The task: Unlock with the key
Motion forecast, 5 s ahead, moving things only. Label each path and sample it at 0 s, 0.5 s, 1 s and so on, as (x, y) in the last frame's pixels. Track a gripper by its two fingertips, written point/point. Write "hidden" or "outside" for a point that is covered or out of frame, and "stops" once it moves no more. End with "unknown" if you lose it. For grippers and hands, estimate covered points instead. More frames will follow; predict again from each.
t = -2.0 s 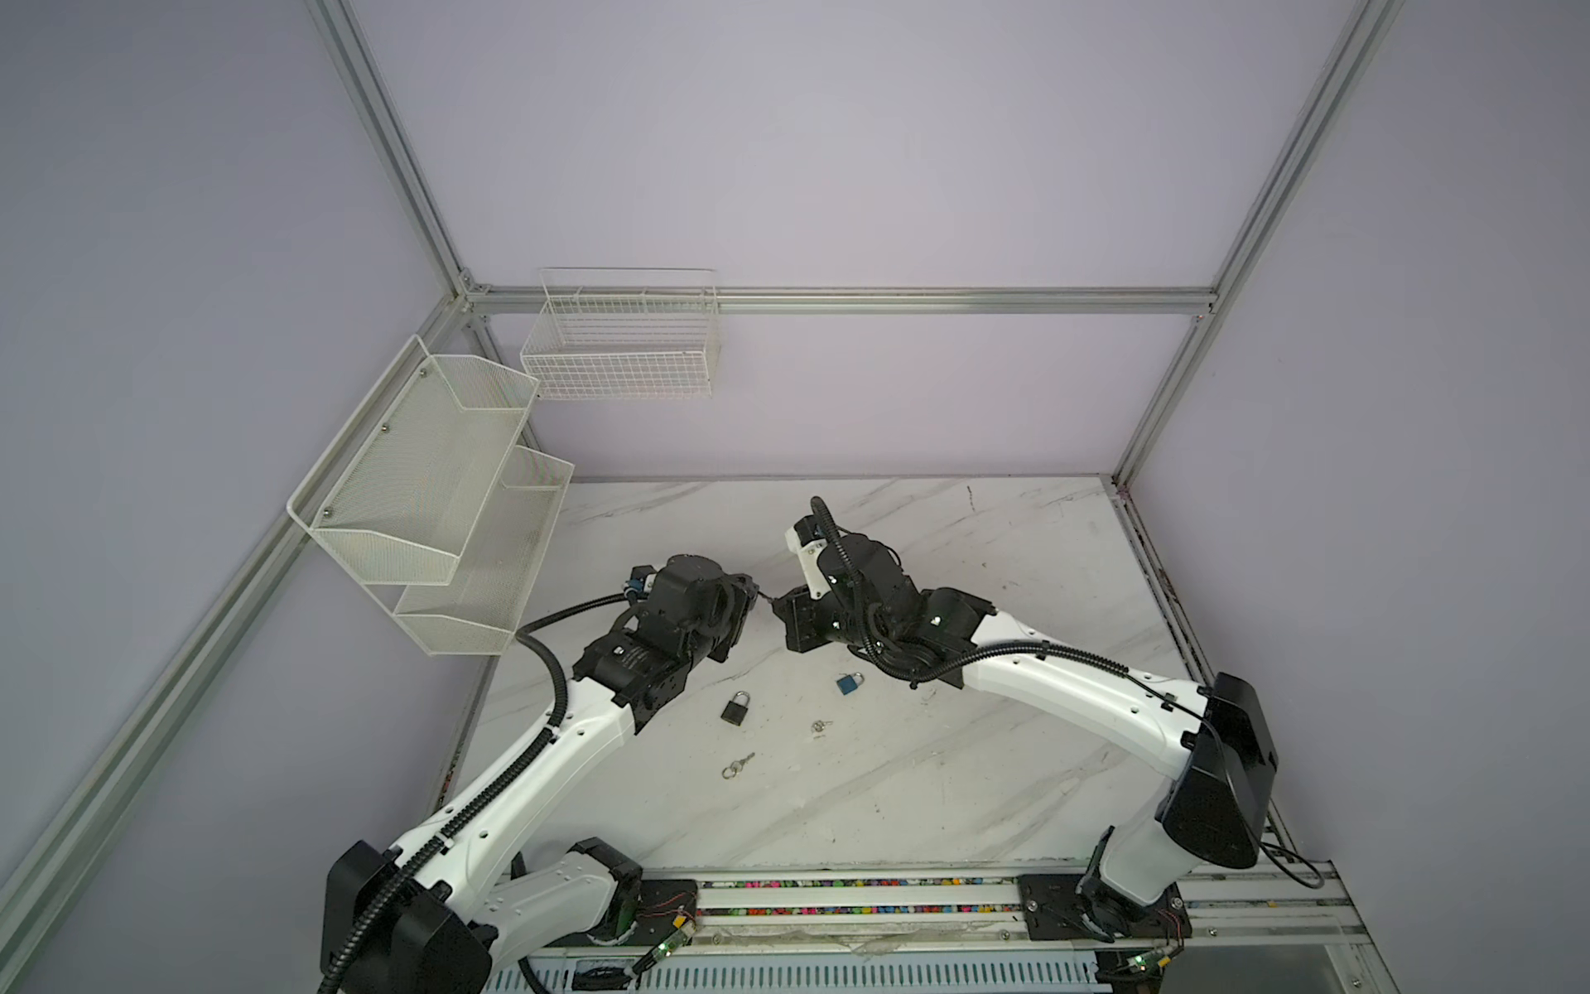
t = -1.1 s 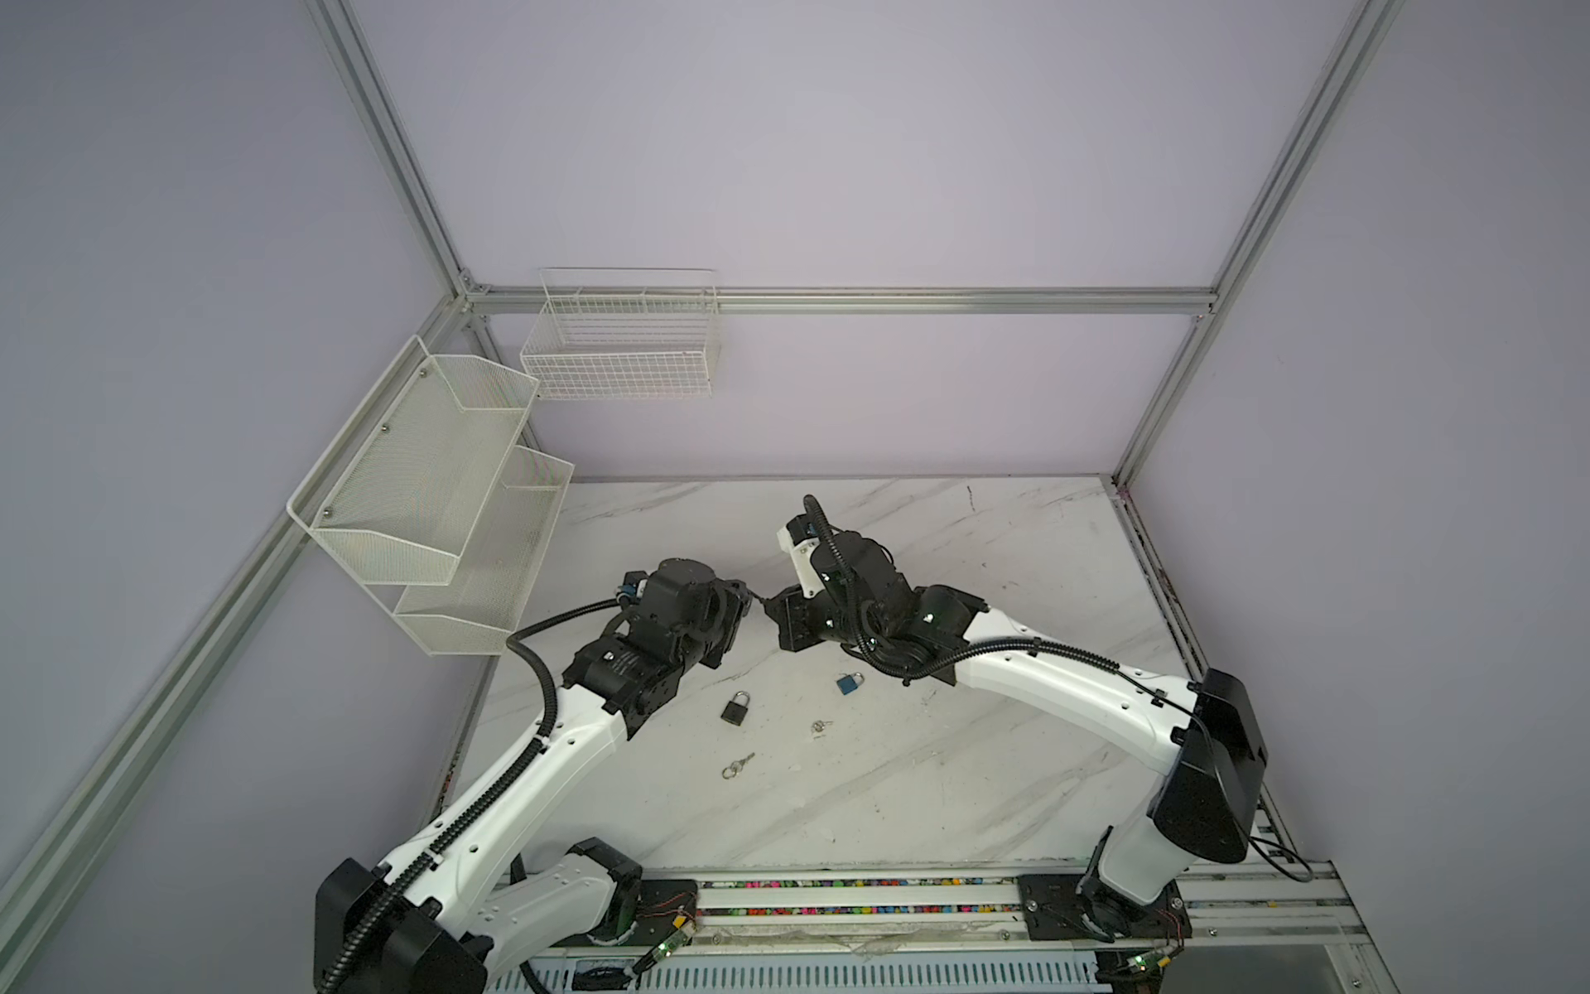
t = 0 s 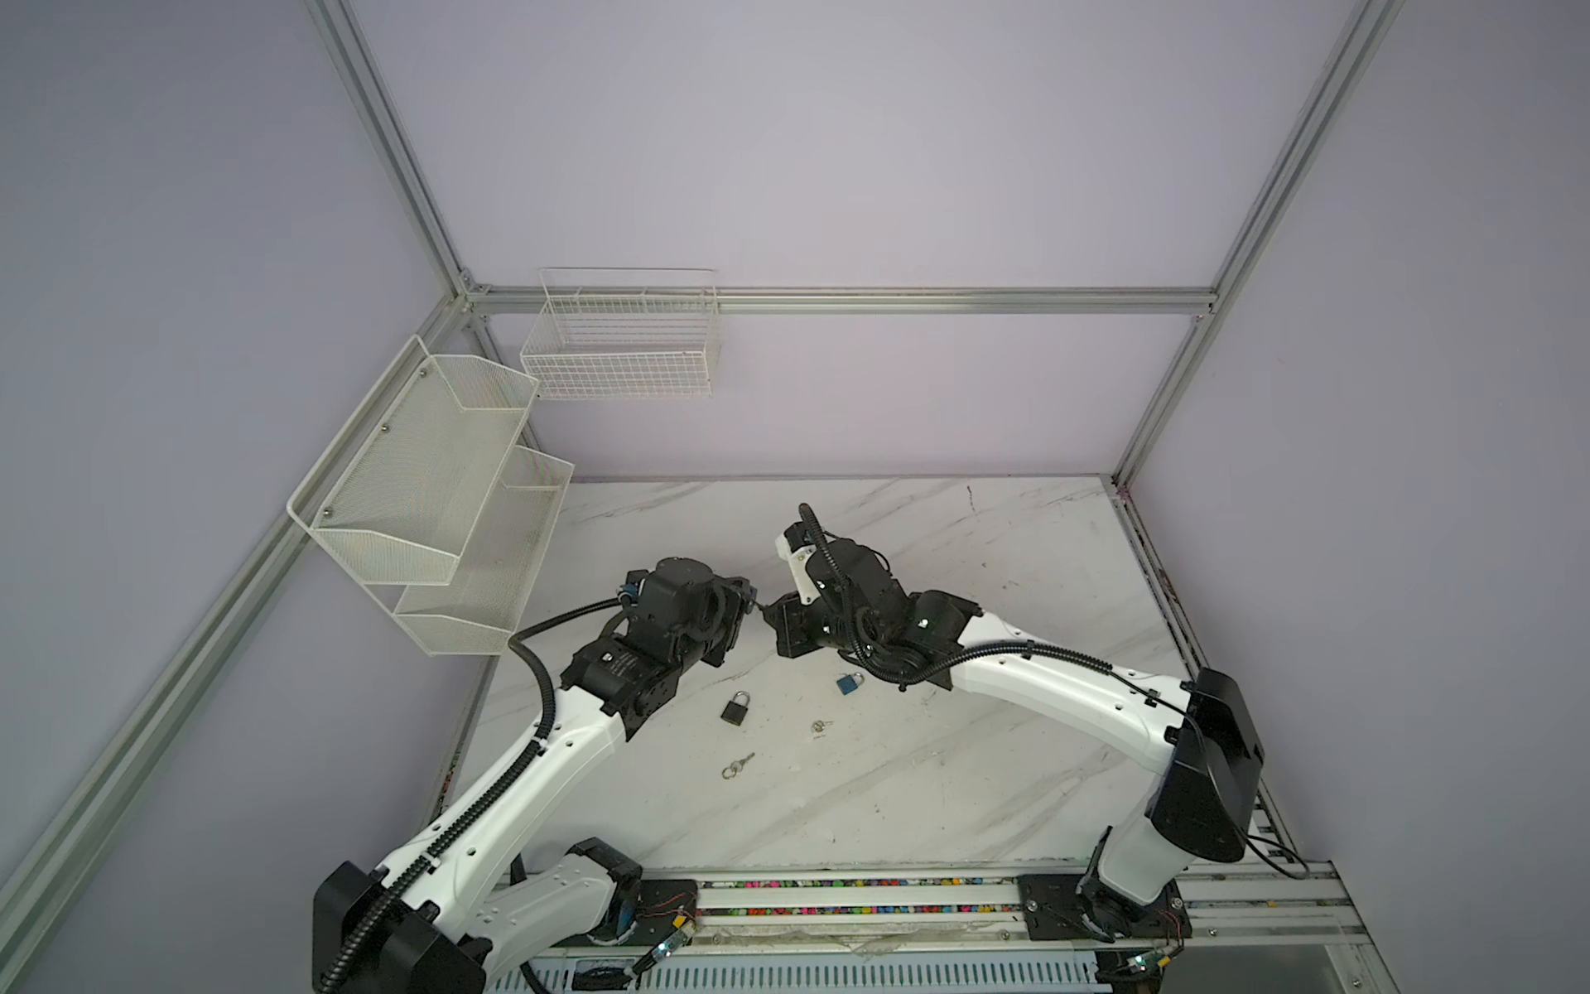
large blue padlock: (743, 591) (740, 584) (745, 578) (745, 570) (755, 564) (751, 559) (743, 563) (773, 589) stops
robot's left gripper: (740, 604)/(747, 584) (742, 600)/(748, 580) (753, 599)/(759, 579) (754, 587)/(760, 568) (763, 581)/(770, 562) (754, 575)/(760, 557) (730, 582)/(747, 570) (764, 593)/(783, 602) stops
robot's right gripper: (765, 615)/(767, 614) (758, 609)/(761, 608) (758, 601)/(760, 601) (759, 588)/(761, 588) (772, 586)/(773, 587) (768, 583)/(769, 585) (797, 564)/(826, 570) (791, 548)/(833, 539) (769, 554)/(814, 539) (777, 559)/(824, 540) (786, 562)/(833, 543)

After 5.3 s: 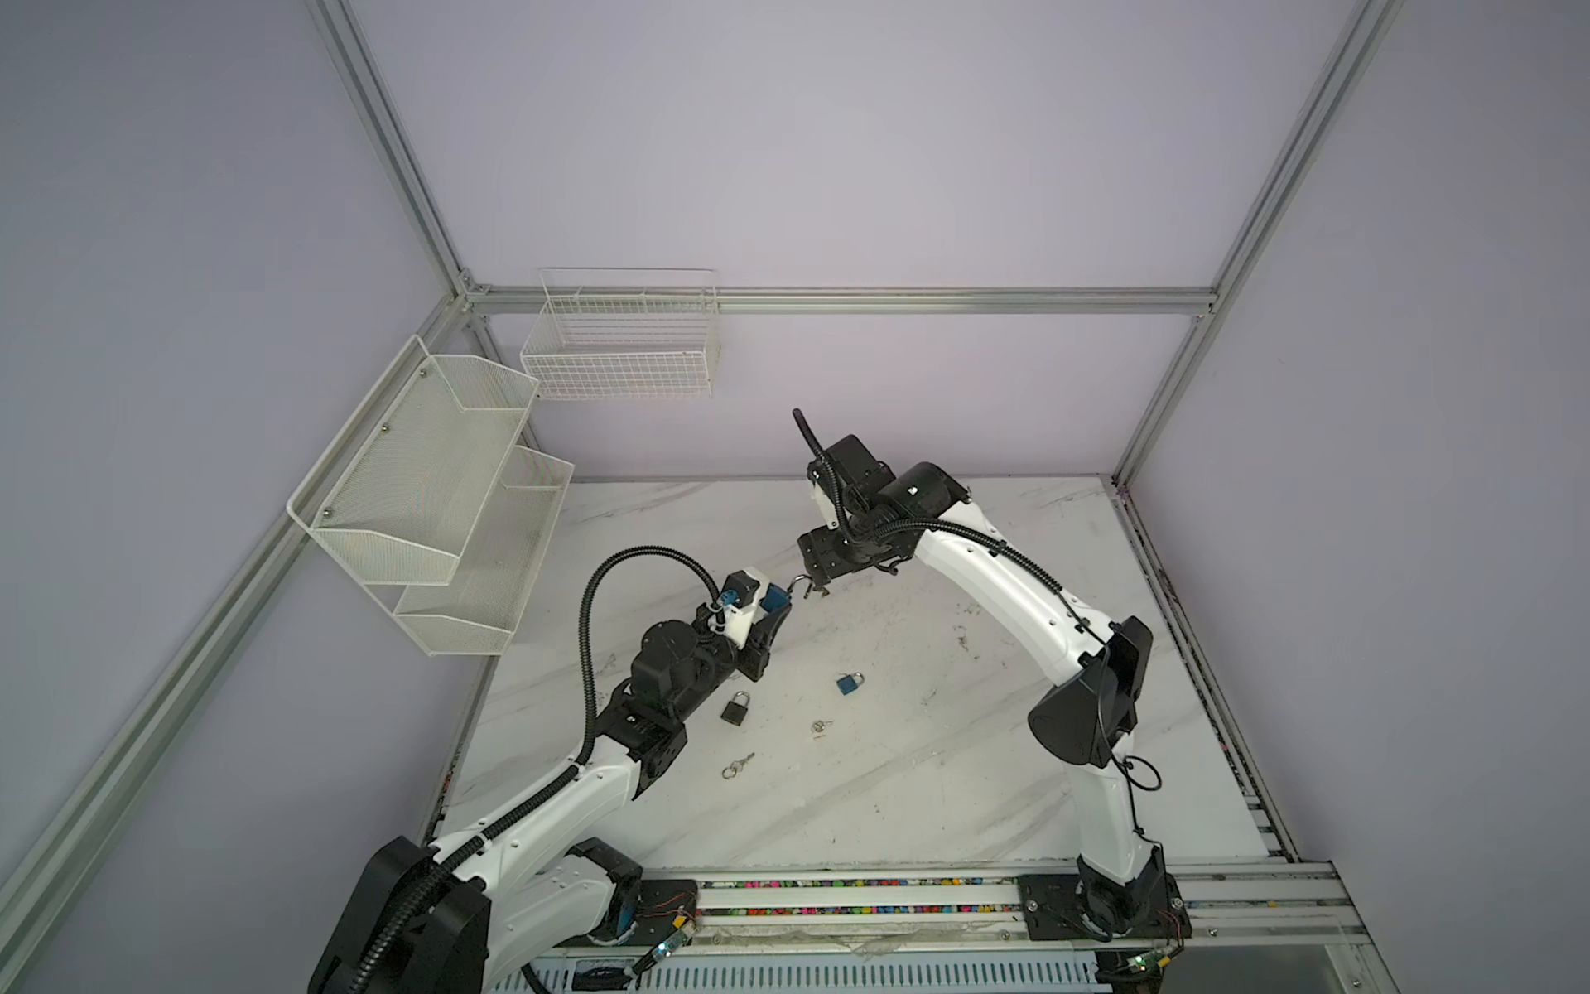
large blue padlock: (780, 594) (782, 590) (785, 591) (786, 601) (788, 614) hidden (768, 641) stops
robot's left gripper: (769, 591)/(786, 604) (770, 582)/(788, 595) (773, 584)/(791, 597) (767, 595)/(785, 605) (769, 622)/(787, 623) (762, 640)/(780, 640) (751, 618)/(792, 616) (731, 613)/(772, 605) stops
robot's right gripper: (805, 570)/(850, 553) (817, 565)/(862, 549) (807, 570)/(849, 555) (835, 579)/(880, 566) (858, 617)/(904, 615) (853, 629)/(899, 632) (811, 693)/(858, 700) (811, 720)/(842, 724) (807, 728)/(832, 730) (807, 728)/(826, 728) (805, 726)/(820, 726)

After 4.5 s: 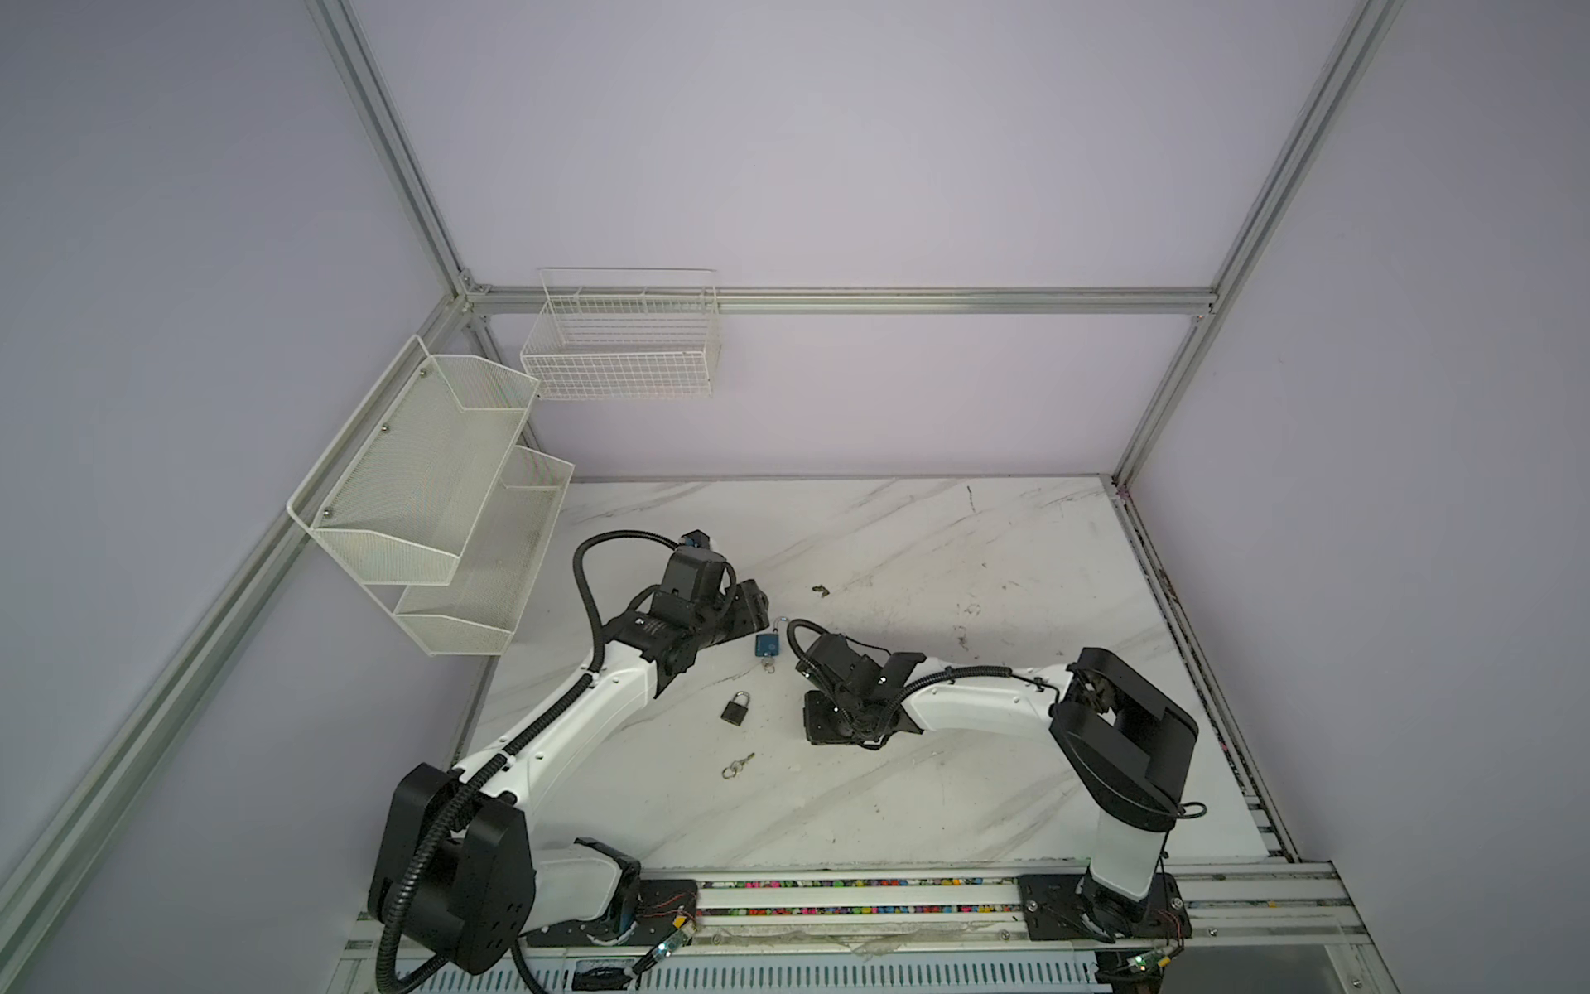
small silver key: hidden hidden hidden hidden hidden hidden (781, 593) (759, 549) (753, 544) hidden (753, 547)
robot's left gripper: (726, 612)/(766, 599) (724, 612)/(763, 598) (723, 615)/(761, 600) (722, 615)/(760, 600) (720, 615)/(756, 597) (743, 609)/(764, 581) (763, 583)/(765, 549) (762, 548)/(752, 514) (762, 533)/(747, 504) (760, 533)/(747, 510) (754, 532)/(747, 518)
robot's right gripper: (807, 728)/(826, 728) (805, 726)/(820, 726) (807, 721)/(816, 721) (808, 720)/(814, 719) (810, 713)/(812, 713) (809, 649)/(810, 649) (785, 599)/(786, 599) (757, 547)/(758, 548) stops

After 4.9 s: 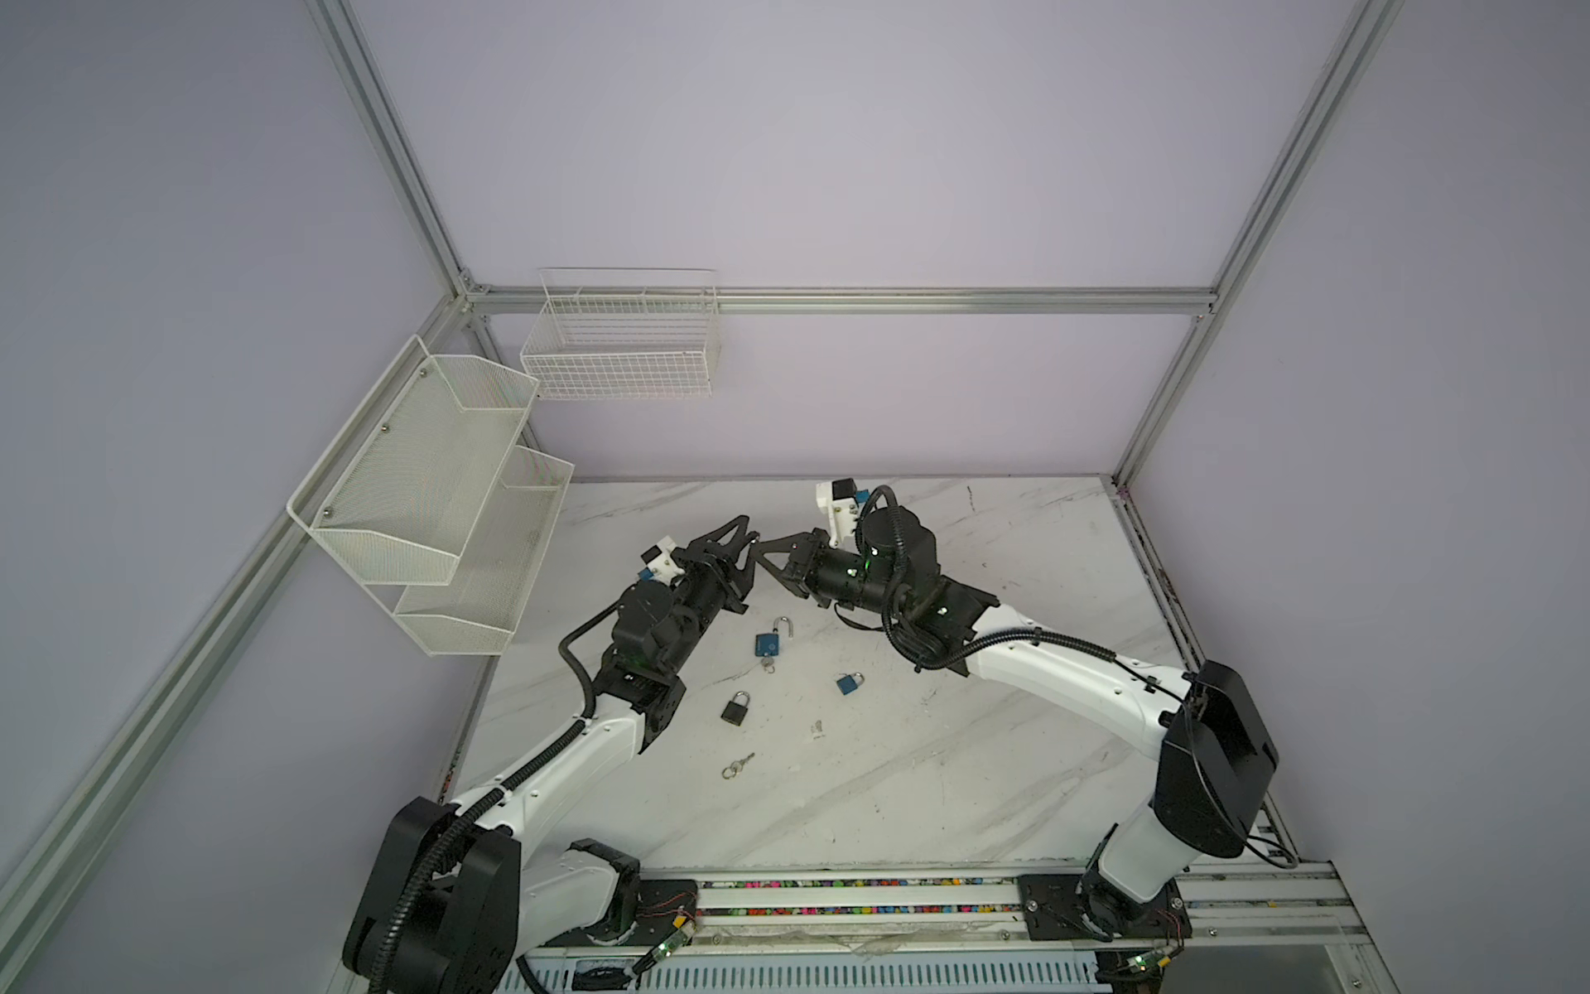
small silver key: (753, 547) (753, 549) (753, 549) (770, 544) (805, 539) (816, 541) (818, 542) (822, 542) (824, 542) (845, 547) (897, 559)
robot's left gripper: (754, 532)/(747, 518) (753, 530)/(748, 521) (752, 529)/(752, 528) (755, 528)/(755, 527) (802, 505)/(802, 505) (826, 508)/(827, 508) (830, 506)/(831, 507) (832, 509)/(832, 509) (832, 509)/(832, 509) (830, 509)/(832, 510) (811, 545)/(833, 545)
robot's right gripper: (752, 550)/(752, 551) (755, 553)/(756, 554) (755, 552)/(756, 553) (766, 548)/(773, 555) (823, 531)/(836, 542) (821, 538)/(829, 544) (821, 546)/(826, 549) (823, 543)/(827, 545) (827, 542)/(828, 542) (831, 542)/(831, 542) (901, 566)/(902, 566)

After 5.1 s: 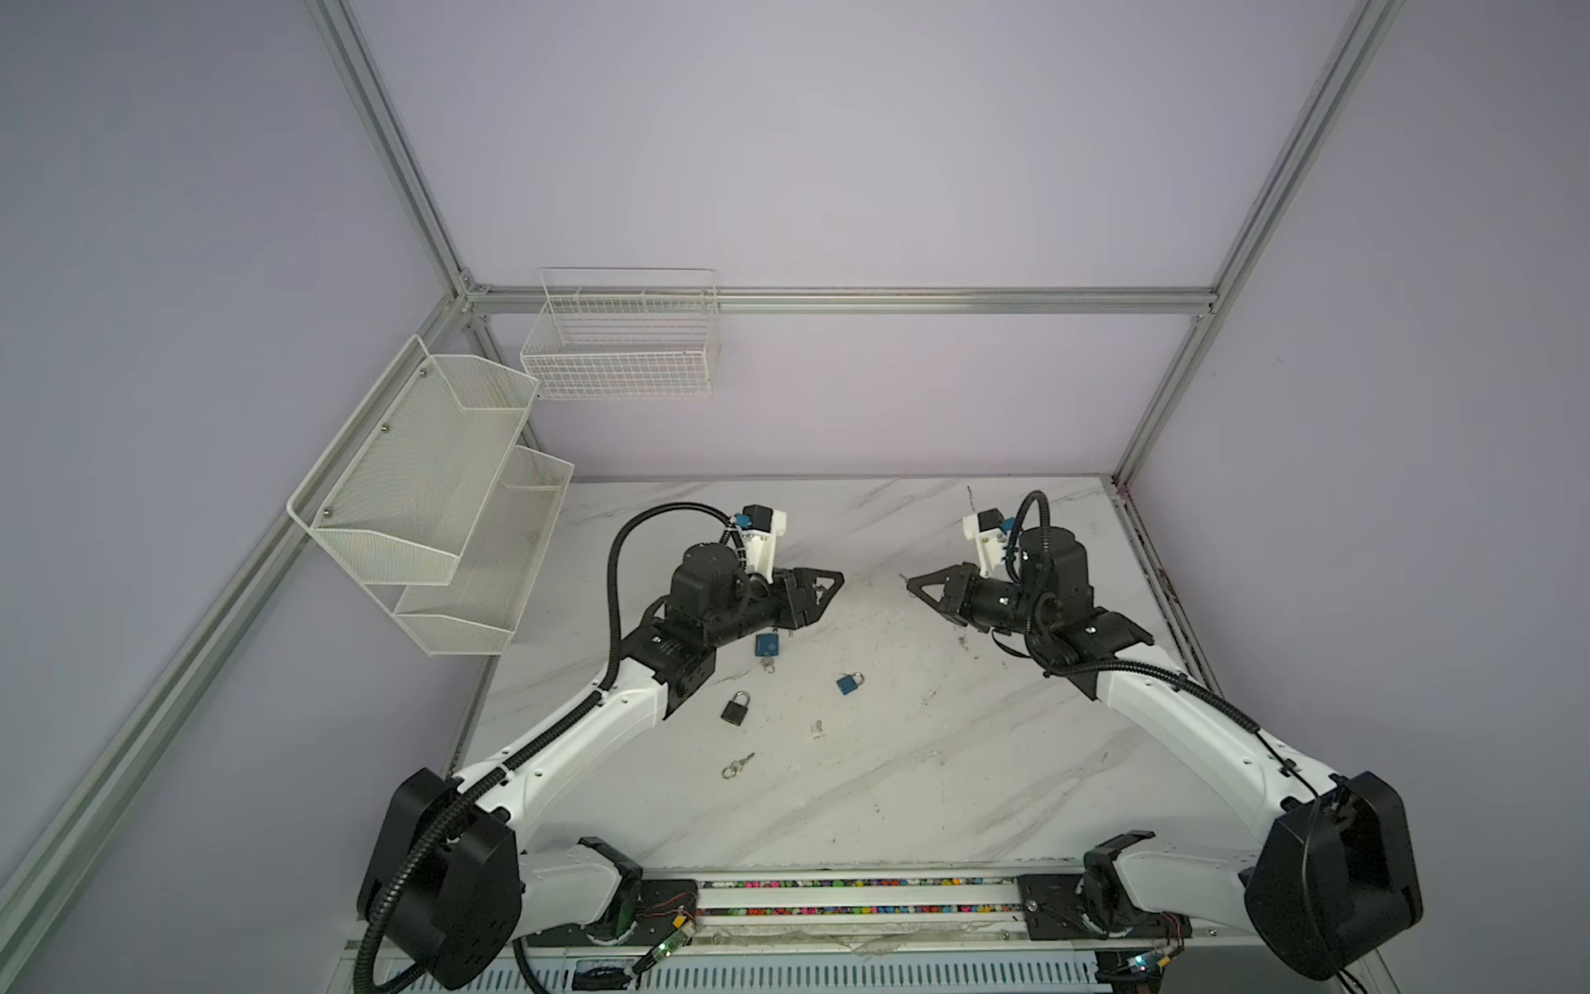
small silver key: (904, 579) (927, 631) (934, 638) (936, 637) (938, 636) (939, 636) (942, 631) (917, 646) (850, 654) (846, 648) (843, 642)
robot's left gripper: (817, 577)/(842, 578) (857, 660)/(886, 677) (842, 671)/(871, 691) (842, 682)/(870, 701) (845, 683)/(868, 697) (850, 682)/(867, 692) (848, 683)/(859, 688) (835, 639)/(846, 634) (833, 640)/(841, 631) stops
robot's right gripper: (909, 586)/(910, 587) (935, 647)/(937, 649) (939, 643)/(941, 644) (941, 642)/(943, 643) (942, 641)/(944, 642) (943, 640)/(945, 641) (946, 636)/(948, 637) (922, 652)/(924, 653) (857, 659)/(859, 659) (854, 651)/(856, 651) (849, 646)/(850, 647)

